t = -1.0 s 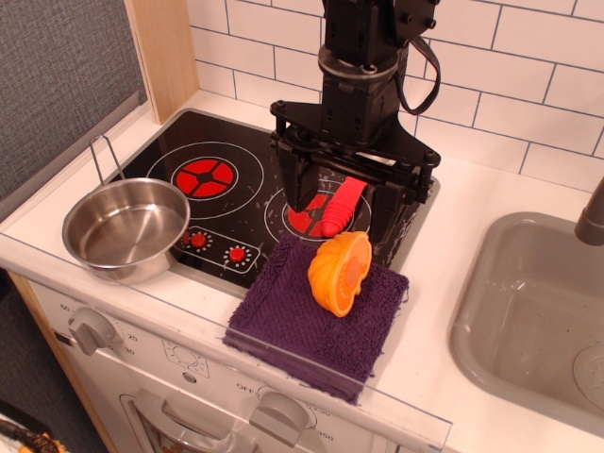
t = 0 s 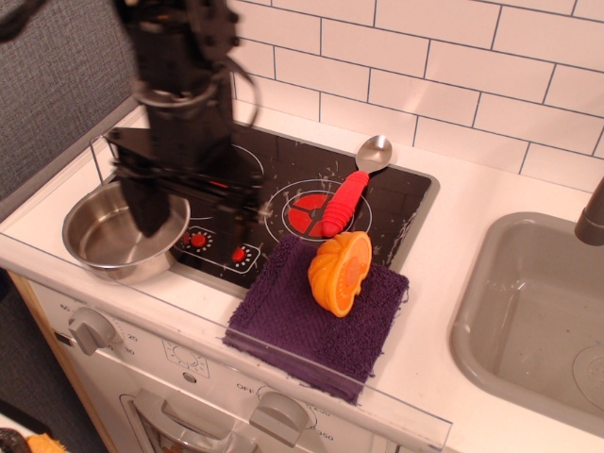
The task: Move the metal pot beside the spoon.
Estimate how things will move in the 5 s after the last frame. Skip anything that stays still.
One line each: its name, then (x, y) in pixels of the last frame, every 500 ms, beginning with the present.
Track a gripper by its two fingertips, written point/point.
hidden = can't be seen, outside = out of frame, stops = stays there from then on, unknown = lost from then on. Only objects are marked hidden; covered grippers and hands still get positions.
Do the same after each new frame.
metal pot: (126, 227) (126, 228) (126, 228) (125, 231) (170, 184) (186, 164) (203, 144) (221, 140) (263, 148) stops
black robot gripper: (148, 235)/(225, 260) (144, 259)/(200, 288) (146, 259)/(188, 287) (157, 264)/(174, 279) (200, 211)/(211, 222) (219, 188)/(230, 196) (238, 164)/(249, 171) (259, 161)/(270, 168) (284, 128)/(321, 149) (270, 128)/(317, 150) (261, 127)/(314, 151)

